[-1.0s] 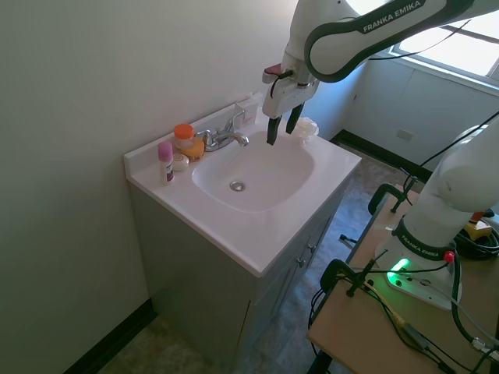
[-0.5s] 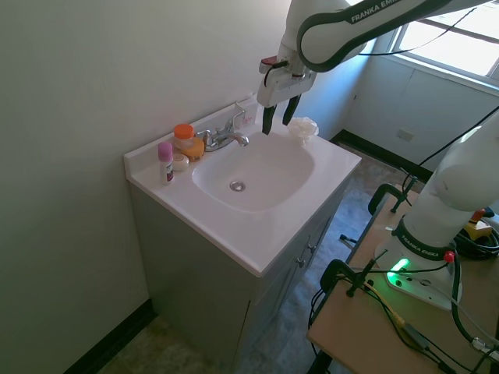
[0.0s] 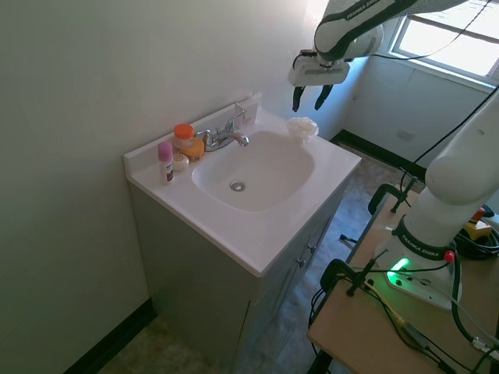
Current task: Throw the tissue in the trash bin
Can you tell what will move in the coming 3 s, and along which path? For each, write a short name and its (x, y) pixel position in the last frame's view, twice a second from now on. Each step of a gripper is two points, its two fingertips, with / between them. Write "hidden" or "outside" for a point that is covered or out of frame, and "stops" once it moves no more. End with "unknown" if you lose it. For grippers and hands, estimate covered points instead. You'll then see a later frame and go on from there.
crumpled white tissue: (302, 129) (302, 129) (302, 129) (303, 129) (313, 121) (328, 116) (321, 129)
robot gripper: (295, 111)/(316, 109) (294, 126)/(315, 122) (292, 128)/(313, 124) (296, 125)/(309, 123) (310, 116)/(317, 115) (326, 110)/(331, 109) (320, 122)/(324, 122)

